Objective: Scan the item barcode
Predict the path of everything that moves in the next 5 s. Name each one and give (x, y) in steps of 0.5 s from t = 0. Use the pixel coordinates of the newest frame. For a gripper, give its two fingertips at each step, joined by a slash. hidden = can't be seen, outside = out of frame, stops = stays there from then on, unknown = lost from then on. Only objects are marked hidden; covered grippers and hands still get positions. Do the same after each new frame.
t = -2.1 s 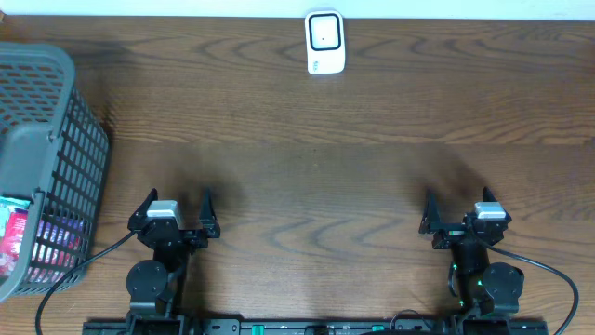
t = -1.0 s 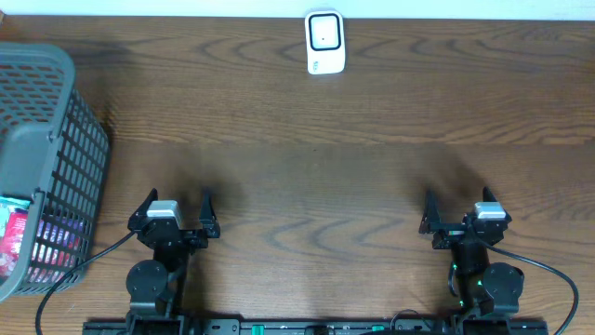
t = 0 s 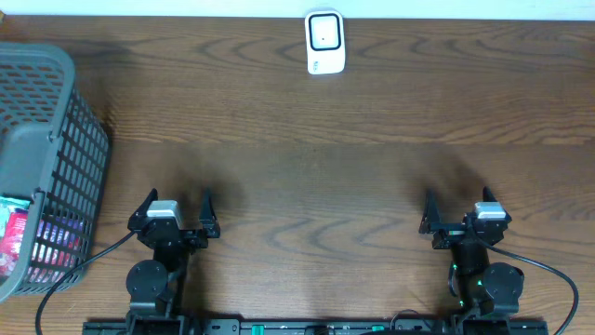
left gripper: (154, 189)/(207, 189) (162, 189)/(211, 189) (173, 190)/(217, 188) (174, 190)/(217, 187) (174, 189)/(217, 187) (169, 180)/(215, 179) (157, 165)/(209, 162) (151, 158)/(207, 153) (128, 149)/(192, 142) outside outside

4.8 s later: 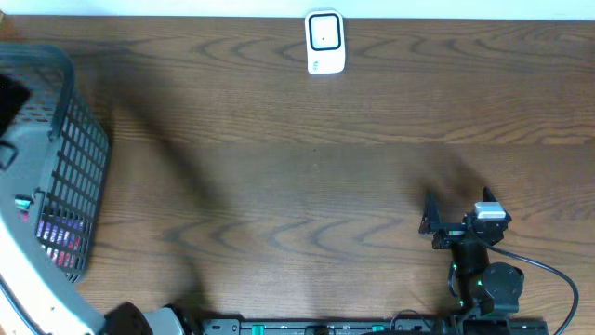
pink and purple packet: (39, 247) (39, 247) (39, 247) (39, 247) hidden hidden (216, 54) (302, 124) (348, 161) stops
left gripper: outside outside (19, 219)/(46, 228) (22, 226)/(41, 232) outside outside (208, 35)/(220, 63) (286, 86)/(292, 115) (274, 68)/(279, 103) outside outside

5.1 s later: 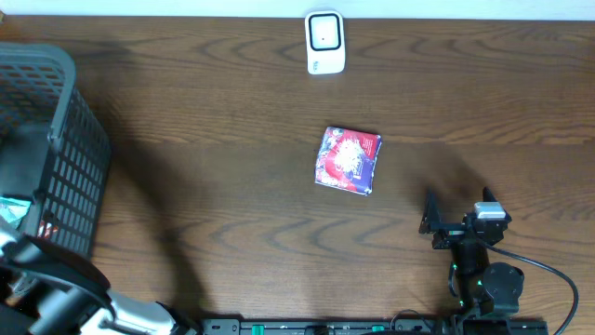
small orange pack: hidden hidden hidden hidden hidden (280, 72) (299, 131) (299, 144) stops
left gripper: outside outside outside outside outside (274, 54)/(282, 95) (300, 114)/(300, 140) (235, 48)/(238, 79) outside (7, 177)/(23, 191) (4, 195)/(20, 210)

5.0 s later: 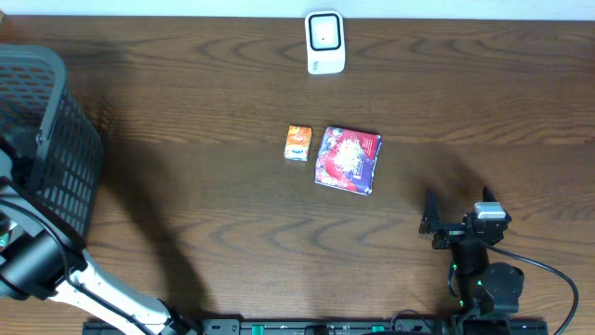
teal wipes packet: hidden hidden hidden (233, 39) (272, 110) (300, 168) stops
left gripper: (4, 195)/(20, 210) (2, 208)/(11, 218) outside (230, 33)/(232, 56) (275, 96)/(275, 112) (320, 111)/(318, 138) outside outside (7, 209)/(20, 233) (9, 226)/(20, 248) (11, 240)/(18, 254)

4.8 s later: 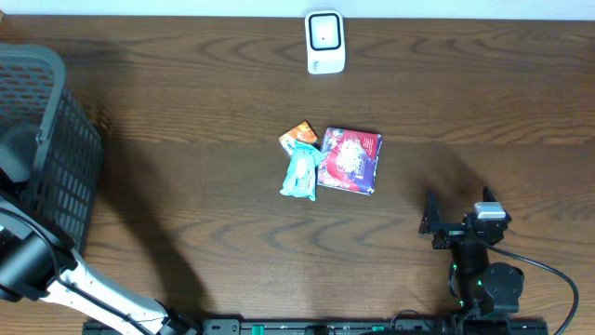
red-orange snack bar: hidden hidden (13, 194) (31, 171) (49, 149) (49, 149) (49, 150) (42, 151) (84, 74) (176, 77) (266, 147)
left gripper: (11, 238)/(19, 255) (11, 242)/(17, 253) (7, 184)/(16, 195) outside outside (33, 130)/(33, 156) (34, 138)/(34, 158) (28, 141)/(28, 157) (71, 63)/(68, 79) (171, 64)/(165, 77) (274, 132)/(261, 139)

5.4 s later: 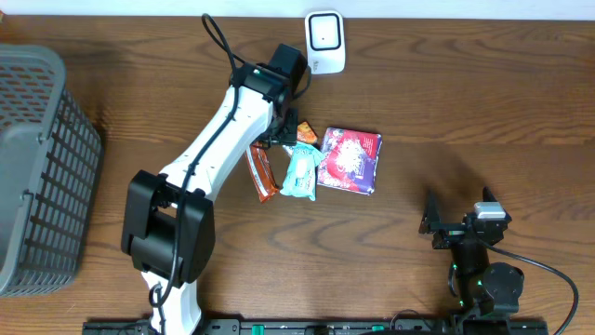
left gripper: (279, 144)/(253, 147) (220, 93)/(224, 126) (206, 84)/(217, 125) stops
right gripper: (430, 191)/(486, 188) (430, 191)/(486, 188) (425, 190)/(480, 184) (417, 189)/(465, 180) (407, 189)/(446, 177) (387, 142)/(394, 143) (363, 145)/(381, 151) (344, 174)/(364, 177) (358, 167)/(374, 175) (346, 141)/(366, 162) (337, 159)/(359, 175)

